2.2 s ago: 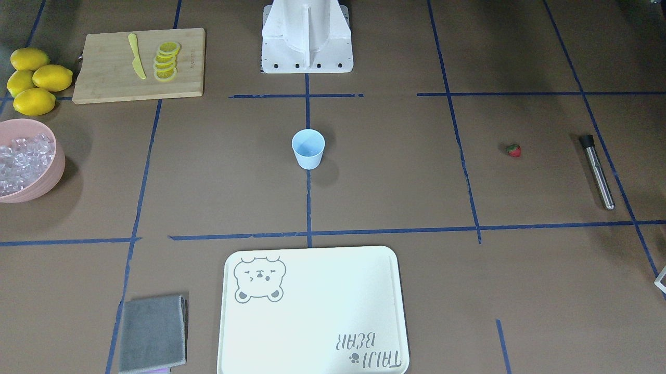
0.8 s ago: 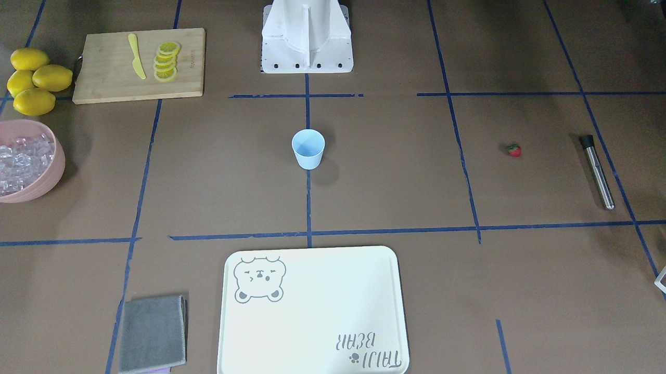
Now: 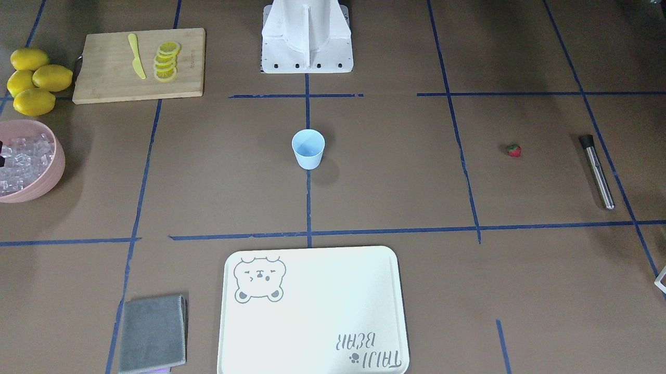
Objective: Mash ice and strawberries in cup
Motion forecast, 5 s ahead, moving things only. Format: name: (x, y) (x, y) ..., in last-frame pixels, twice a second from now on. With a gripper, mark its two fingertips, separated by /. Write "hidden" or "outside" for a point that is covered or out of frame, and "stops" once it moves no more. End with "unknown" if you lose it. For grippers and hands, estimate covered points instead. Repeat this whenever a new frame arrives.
clear ice cube: (5, 169) (5, 169) (5, 169) (5, 170) (4, 172) (22, 172) (58, 172) (131, 162) (232, 144) (301, 132) hidden
robot's right gripper: (5, 164)/outside (11, 166)/outside (14, 168)/outside (16, 168)/outside (11, 169)/outside (9, 169)/outside (33, 174)/(20, 177) (164, 162)/(152, 164) (272, 138)/(261, 139) (312, 134)/(302, 134) (315, 136)/(304, 136)

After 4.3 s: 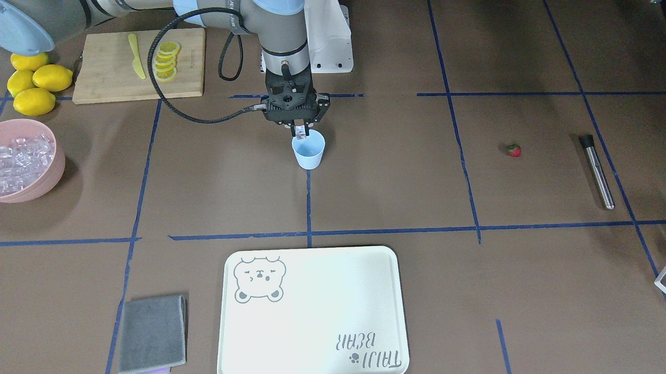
robot's right gripper: (307, 132)/(296, 133) (314, 136)/(304, 137) (320, 134)/(300, 135) (315, 143)/(276, 144) (223, 154)/(181, 160) (109, 147)/(62, 160) (53, 138)/(8, 154) (43, 150)/(3, 169) (40, 150)/(4, 168) (40, 150)/(8, 167) (36, 154)/(15, 165)

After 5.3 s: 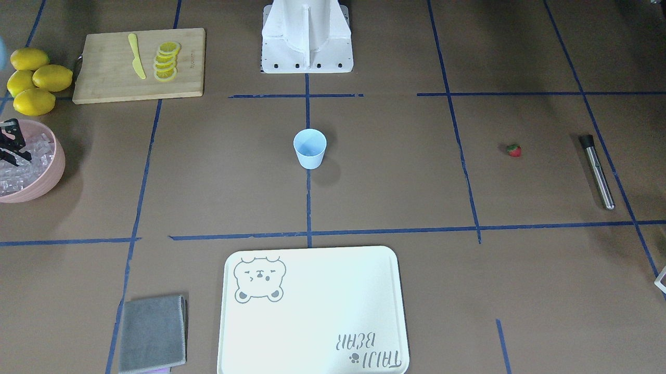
clear ice cube: (23, 162) (21, 169) (48, 175) (136, 178) (199, 168) (248, 149) (297, 131) (307, 135) (309, 143) (311, 152) (311, 154)
robot's right gripper: (32, 157)/(21, 163) (25, 162)/(16, 167) (43, 174)/(34, 176) (138, 180)/(129, 182) (243, 166)/(234, 166) (301, 138)/(292, 138) (312, 128)/(303, 129) (320, 126)/(295, 127) (307, 132)/(270, 134) (228, 147)/(188, 150) (124, 143)/(80, 150)

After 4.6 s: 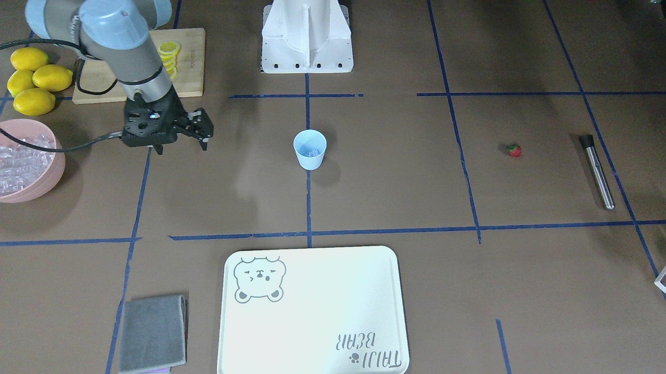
clear ice cube: (9, 152) (9, 152) (9, 152) (9, 152) (9, 152) (9, 152) (9, 152) (20, 159) (39, 171) (142, 167) (256, 162)
robot's right gripper: (204, 148)/(164, 152) (102, 140)/(57, 148) (45, 135)/outside (22, 141)/outside (19, 145)/outside (20, 146)/outside (23, 145)/outside (18, 148)/(7, 151) (42, 165)/(31, 169) (159, 174)/(149, 177) (267, 160)/(257, 160)

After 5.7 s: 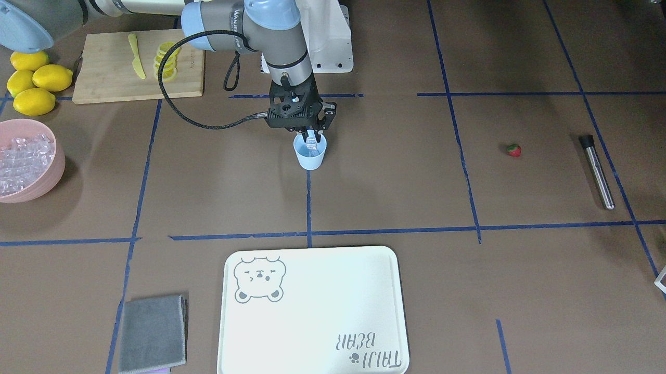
robot's left gripper: outside outside outside outside outside outside outside outside (656, 153)/(617, 147) (579, 154)/(545, 152) (535, 154)/(503, 154)
robot's right gripper: (319, 139)/(309, 139) (324, 134)/(299, 136) (314, 142)/(276, 144) (231, 180)/(188, 185) (91, 193)/(43, 207) outside outside outside stops

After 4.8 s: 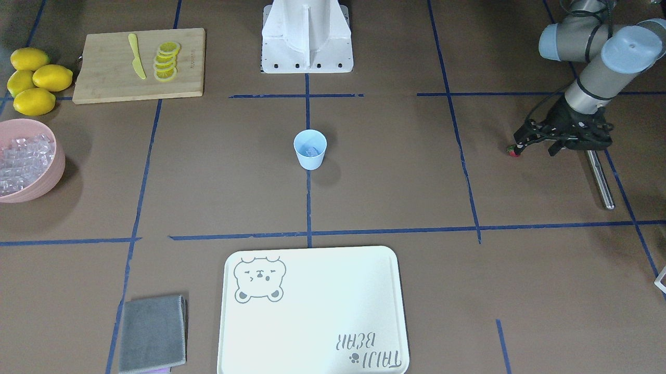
red strawberry: (514, 151) (515, 151) (515, 151) (516, 151) (482, 137) (446, 122) (397, 112) (332, 109) (312, 119) (310, 134) (309, 148)
robot's left gripper: (550, 155)/(518, 153) (531, 153)/(499, 153) (532, 151)/(501, 151) (523, 153)/(507, 153) (514, 149)/(502, 149) (481, 133)/(467, 133) (400, 108)/(386, 108) (331, 107)/(317, 108) (309, 115)/(295, 116) (320, 112)/(284, 114) (351, 111)/(312, 111)

